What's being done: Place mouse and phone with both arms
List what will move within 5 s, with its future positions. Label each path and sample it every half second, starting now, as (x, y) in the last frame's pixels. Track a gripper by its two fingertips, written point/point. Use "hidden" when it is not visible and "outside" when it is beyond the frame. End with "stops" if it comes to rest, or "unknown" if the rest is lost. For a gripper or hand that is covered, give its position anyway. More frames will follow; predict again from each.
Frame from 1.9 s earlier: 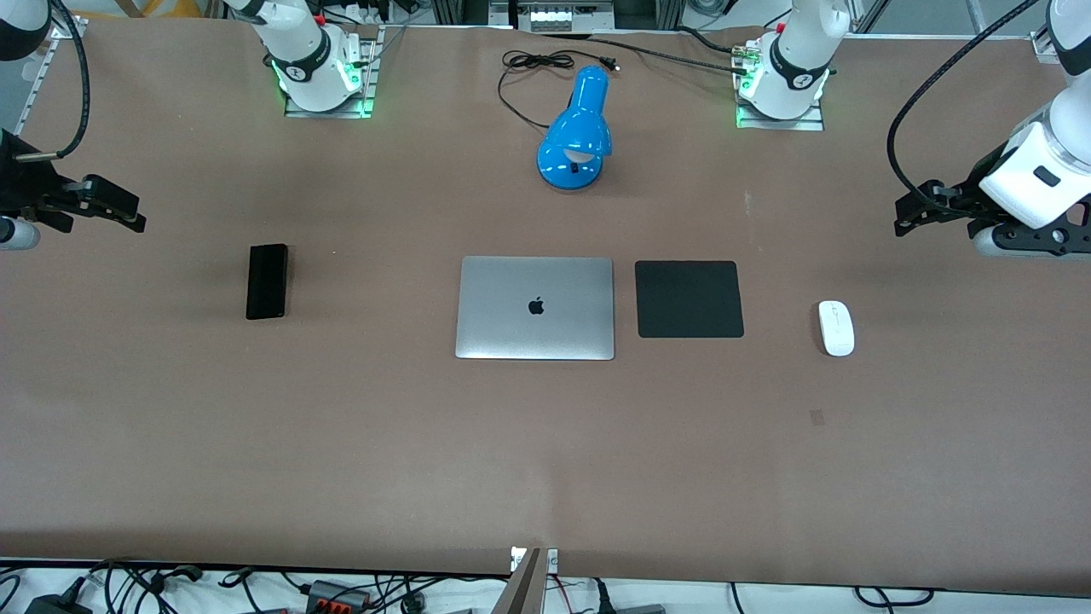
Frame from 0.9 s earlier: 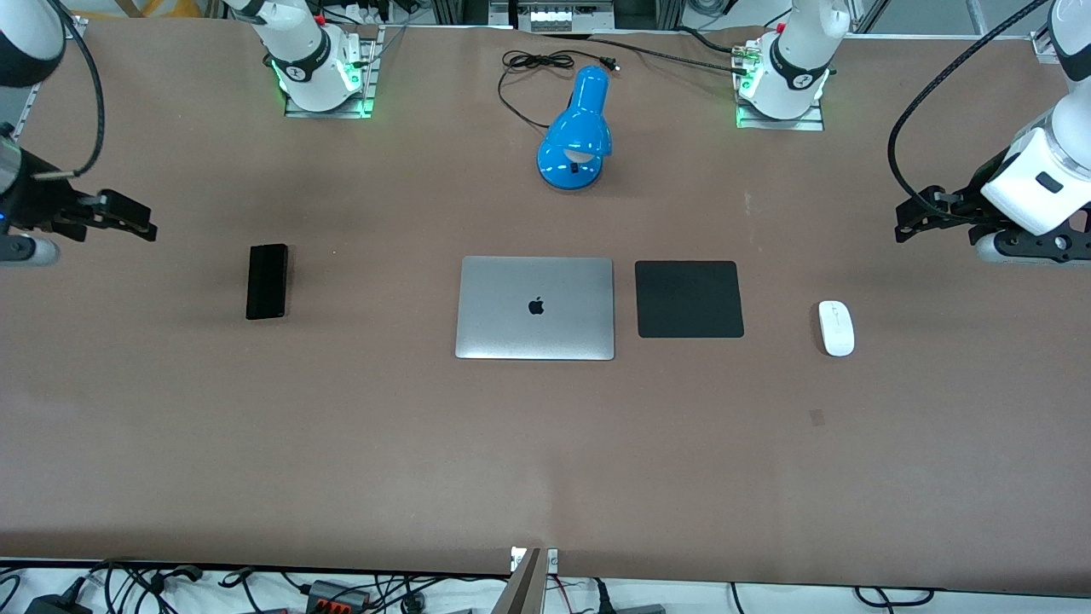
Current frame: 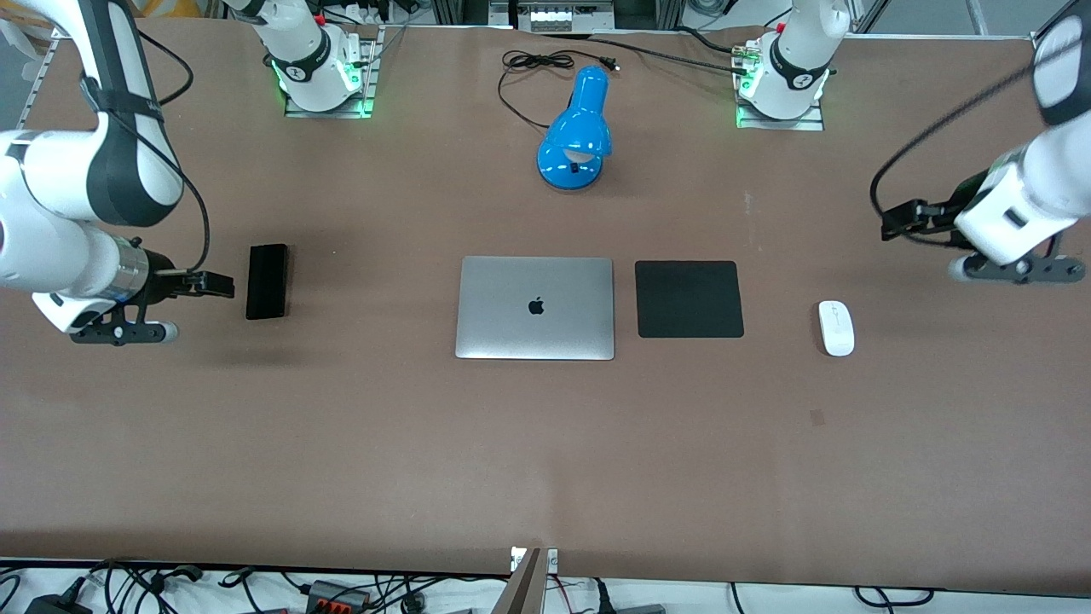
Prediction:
black phone: (268, 281) (268, 281) (268, 281) (268, 281) (268, 281) (268, 281) (268, 281) (267, 282) (271, 293) (322, 311) (373, 322)
white computer mouse: (835, 327) (835, 327) (835, 327) (835, 327) (835, 327) (835, 327) (838, 327) (843, 326) (829, 315) (731, 296) (694, 292)
robot's left gripper: (885, 234)/(948, 236) (886, 273)/(946, 273) (863, 325)/(916, 324) (825, 338)/(872, 338) (816, 335)/(861, 338) (813, 333)/(851, 335) (818, 334)/(846, 337) (826, 332)/(855, 334) (811, 321)/(844, 324) (705, 295)/(736, 295) (679, 299)/(708, 299)
robot's right gripper: (177, 293)/(229, 293) (196, 306)/(244, 306) (222, 303)/(267, 303) (234, 294)/(277, 293) (242, 285)/(285, 285) (243, 280)/(285, 280) (247, 278)/(288, 278) (250, 279)/(284, 279) (246, 292)/(281, 291) (291, 309)/(328, 310) (359, 320)/(395, 322)

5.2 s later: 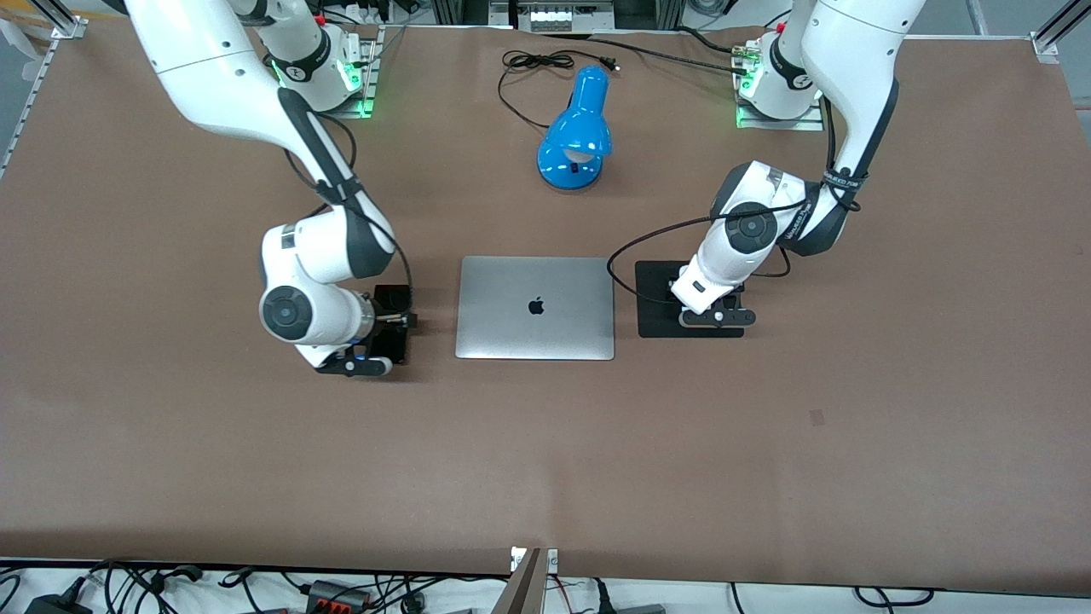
black phone: (390, 324) (423, 307) stops
robot's left gripper: (678, 299)/(706, 299) (675, 299)/(703, 299) (669, 302)/(711, 302) (693, 293)/(741, 290) (759, 272)/(817, 272) (856, 241)/(925, 245) (853, 261)/(919, 264) (884, 268)/(955, 270) (909, 236)/(978, 239) (886, 222)/(954, 223) (889, 221)/(958, 224)
robot's right gripper: (372, 320)/(407, 321) (405, 304)/(440, 305) (402, 303)/(436, 305) (403, 301)/(438, 305) (389, 311)/(434, 315) (296, 328)/(349, 337) (157, 310)/(215, 320) (32, 295)/(100, 299) (61, 278)/(129, 280) (78, 239)/(143, 240) (80, 241)/(145, 241)

